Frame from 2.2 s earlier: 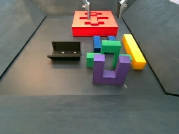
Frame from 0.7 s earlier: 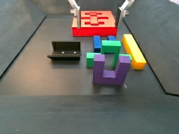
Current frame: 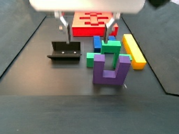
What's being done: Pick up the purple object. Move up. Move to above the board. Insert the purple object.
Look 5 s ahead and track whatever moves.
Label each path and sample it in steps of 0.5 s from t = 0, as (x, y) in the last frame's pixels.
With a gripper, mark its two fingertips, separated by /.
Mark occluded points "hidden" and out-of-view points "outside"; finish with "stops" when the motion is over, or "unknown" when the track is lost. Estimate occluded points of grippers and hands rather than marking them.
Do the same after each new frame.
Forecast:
purple U-shaped block: (111, 70) (111, 70) (111, 70) (111, 70) (110, 70) (109, 69) (108, 69) (107, 68) (107, 65) (109, 56) hidden
gripper: (69, 41)/(103, 42) (74, 51)/(105, 51) (79, 59)/(108, 59) (83, 64)/(111, 65) (83, 66)/(110, 67) (90, 66)/(102, 66) (88, 64)/(100, 64) (88, 64)/(100, 64) (87, 64)/(99, 64) (86, 47)/(100, 48) outside

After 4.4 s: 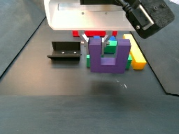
purple U-shaped block: (109, 56) hidden hidden hidden hidden hidden hidden (99, 1) (95, 2) (95, 4) (95, 6)
gripper: (87, 51)/(100, 52) (87, 1)/(106, 1) outside outside outside outside outside outside outside outside outside

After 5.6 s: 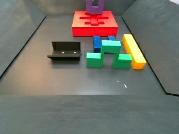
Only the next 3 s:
gripper: outside outside (82, 1)/(88, 2) (84, 1)/(90, 1) outside outside (85, 0)/(91, 1)

